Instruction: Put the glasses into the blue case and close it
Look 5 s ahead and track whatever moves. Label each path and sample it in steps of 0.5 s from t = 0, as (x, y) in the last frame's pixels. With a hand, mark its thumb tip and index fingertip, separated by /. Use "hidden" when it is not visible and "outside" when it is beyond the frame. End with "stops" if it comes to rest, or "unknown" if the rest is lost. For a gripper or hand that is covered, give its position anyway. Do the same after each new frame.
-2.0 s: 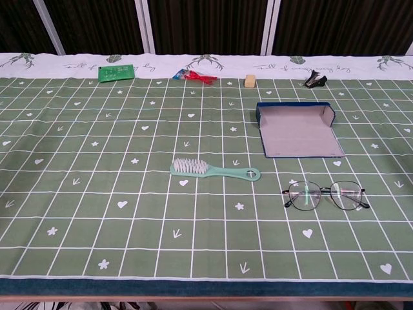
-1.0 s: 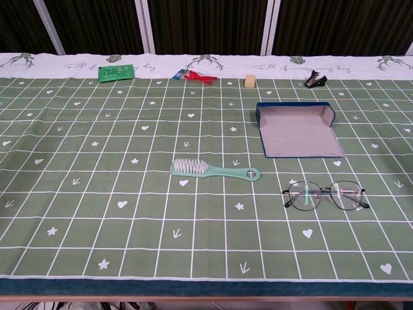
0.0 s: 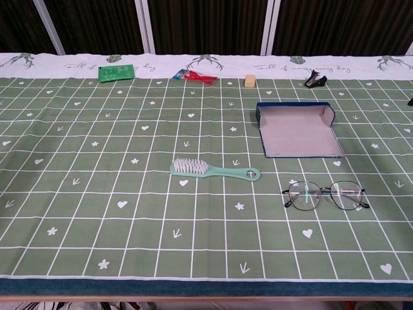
black-rimmed glasses: (326, 196) (326, 196) (326, 196) (326, 196) (326, 196) (326, 196) (326, 196) (326, 196) (327, 195) (324, 182) (318, 149)
five-fingered robot hand: (412, 181)/(412, 132) (371, 189)/(341, 148) (335, 185)/(321, 161) (327, 187)/(319, 169) (322, 192)/(318, 178) (321, 191)/(319, 181) (322, 192)/(324, 185) (321, 191)/(324, 186) (324, 190)/(326, 186) (321, 177)/(324, 173) (315, 144)/(318, 140)

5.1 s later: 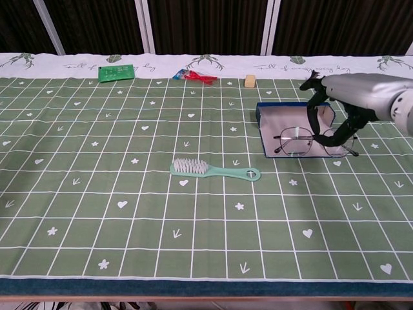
black-rimmed glasses: (316, 142) (305, 120) (303, 119) (297, 118) (301, 117) (302, 119) (300, 124) stops
five-fingered robot hand: (314, 137)/(317, 133) (303, 115)/(306, 111) (299, 116)/(303, 113) (294, 113)/(297, 111) (298, 112)/(300, 110) (298, 116)/(301, 113) (302, 114)/(299, 111) (312, 119)/(306, 112) (326, 131)/(319, 118) (328, 145)/(343, 139) (321, 143)/(334, 140)

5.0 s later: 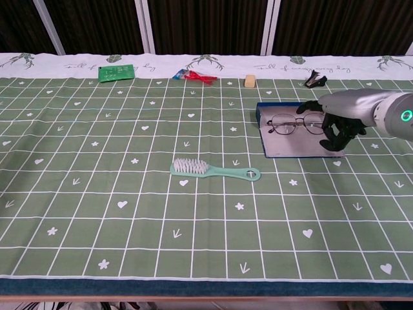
black-rimmed glasses: (300, 124) (300, 124) (300, 124) (300, 124) (299, 123) (297, 119) (297, 116) stops
five-fingered robot hand: (321, 143)/(334, 140) (321, 146)/(335, 143) (321, 149)/(334, 146) (321, 151)/(333, 148) (320, 147)/(332, 144) (318, 142)/(330, 139) (318, 139)/(329, 136) (316, 136)/(327, 132) (320, 152)/(316, 128) (318, 154)/(307, 116) (311, 157)/(303, 120)

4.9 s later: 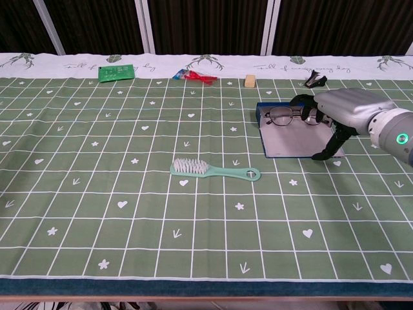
black-rimmed glasses: (297, 116) (297, 116) (297, 116) (297, 116) (296, 115) (294, 110) (294, 108) (294, 108) (294, 108) (294, 108) (293, 112)
blue glasses case: (299, 129) (299, 129) (299, 129) (299, 129) (298, 129) (294, 118) (294, 112) (294, 112) (294, 112) (294, 112) (295, 117)
five-fingered robot hand: (312, 158)/(303, 119) (307, 157)/(299, 123) (307, 157)/(299, 124) (307, 159)/(300, 128) (306, 158)/(301, 129) (303, 139)/(299, 120) (300, 124)/(296, 108) (297, 121)/(290, 110) (301, 123)/(294, 112) (303, 126)/(297, 118) (303, 129)/(300, 121)

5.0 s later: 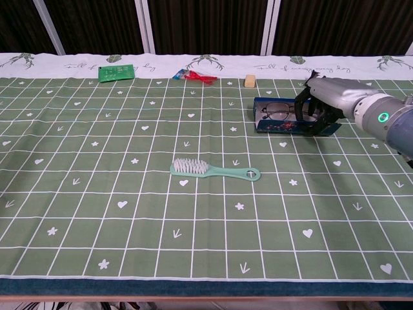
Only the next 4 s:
black-rimmed glasses: (293, 112) (295, 126) hidden hidden hidden hidden hidden hidden hidden
blue glasses case: (295, 117) (301, 127) (299, 128) (296, 128) stops
five-fingered robot hand: (303, 129)/(300, 121) (312, 130)/(310, 123) (306, 120)/(305, 114) (300, 119)/(300, 113) (297, 117)/(297, 110) (296, 118)/(294, 106) (311, 120)/(301, 85) (379, 122)/(367, 49) outside

